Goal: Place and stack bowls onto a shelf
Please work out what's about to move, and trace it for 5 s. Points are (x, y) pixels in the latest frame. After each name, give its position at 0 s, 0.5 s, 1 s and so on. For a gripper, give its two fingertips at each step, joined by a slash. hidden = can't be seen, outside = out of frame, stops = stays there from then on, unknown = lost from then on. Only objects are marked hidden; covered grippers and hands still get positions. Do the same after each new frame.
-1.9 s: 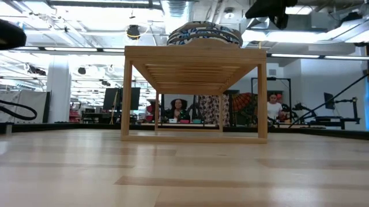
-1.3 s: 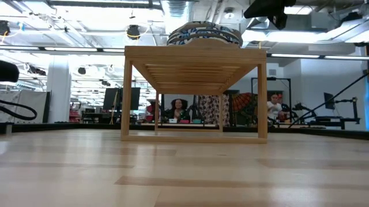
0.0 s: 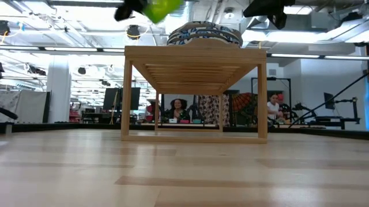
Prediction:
robot's left gripper: (151, 16)/(151, 16) (180, 49)/(180, 49) (179, 56)/(182, 54) (173, 33)/(178, 27) (192, 38)/(192, 38) (189, 49)/(189, 49) (190, 42)/(190, 42) outside outside outside (101, 17)/(101, 17)
robot's right gripper: (245, 15)/(245, 16) (242, 20)/(242, 21) (234, 31)/(234, 32) outside outside outside/(230, 0) outside outside outside stops

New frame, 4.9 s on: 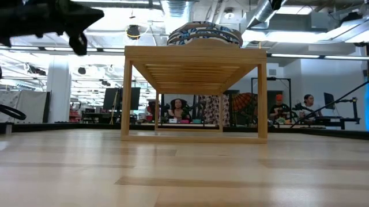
robot's left gripper: (105, 13)/(105, 13) (97, 25)/(97, 25) (94, 58)/(94, 58) stops
robot's right gripper: outside outside (271, 21)/(271, 21) (289, 33)/(289, 34) (296, 47)/(296, 47) (297, 48)/(295, 50) stops

